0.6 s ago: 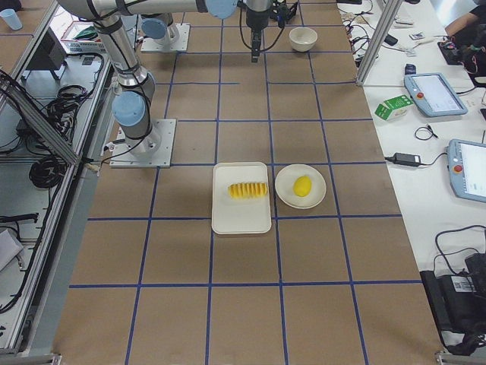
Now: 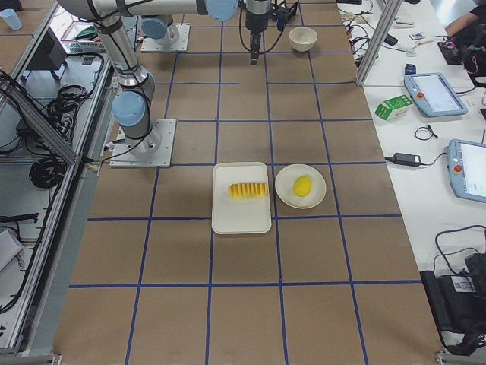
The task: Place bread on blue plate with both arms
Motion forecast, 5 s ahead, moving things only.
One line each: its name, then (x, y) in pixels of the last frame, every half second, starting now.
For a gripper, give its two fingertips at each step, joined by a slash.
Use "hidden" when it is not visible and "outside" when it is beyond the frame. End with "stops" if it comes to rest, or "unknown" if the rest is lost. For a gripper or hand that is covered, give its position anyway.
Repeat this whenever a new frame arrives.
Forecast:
yellow ridged bread: (248, 190) (248, 190) (248, 190) (248, 190) (248, 190) (248, 190) (248, 190) (248, 190) (248, 191) (249, 186) (256, 158)
robot's right gripper: (254, 49)/(253, 65) (254, 53)/(253, 69) (255, 63)/(253, 77) (254, 91)/(250, 107) (250, 130)/(246, 149) (244, 164)/(242, 185) (245, 175)/(243, 196) (245, 181)/(242, 201) (244, 183)/(240, 201) (243, 188)/(242, 192) (253, 155)/(252, 159)

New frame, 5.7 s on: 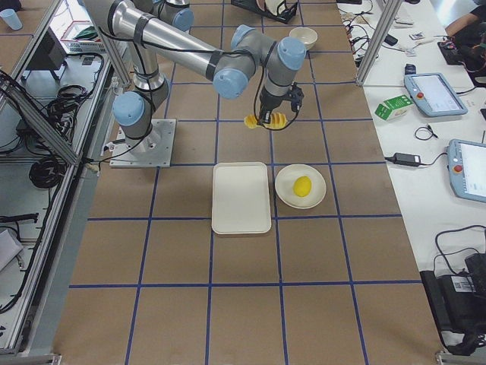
yellow ridged bread: (265, 121) (266, 105) (266, 92) (265, 86) (266, 80) (268, 75) (269, 71) (267, 70) (262, 73) (261, 76) (260, 77)
blue plate: hidden hidden hidden (270, 59) (268, 65) (264, 74) (262, 78) stops
robot's left gripper: outside outside (256, 15)/(256, 15) (266, 40)/(266, 40) (265, 59)/(265, 59) (263, 63)/(263, 63) (270, 41)/(272, 46) outside/(268, 9) outside stops
robot's right gripper: (260, 121)/(260, 123) (262, 104)/(261, 106) (261, 90)/(260, 93) (259, 86)/(259, 88) (261, 82)/(261, 84) (263, 77)/(263, 79) (265, 72)/(265, 74) (262, 71)/(262, 73) (257, 75)/(257, 77) (256, 74)/(256, 78) (259, 64)/(259, 77)

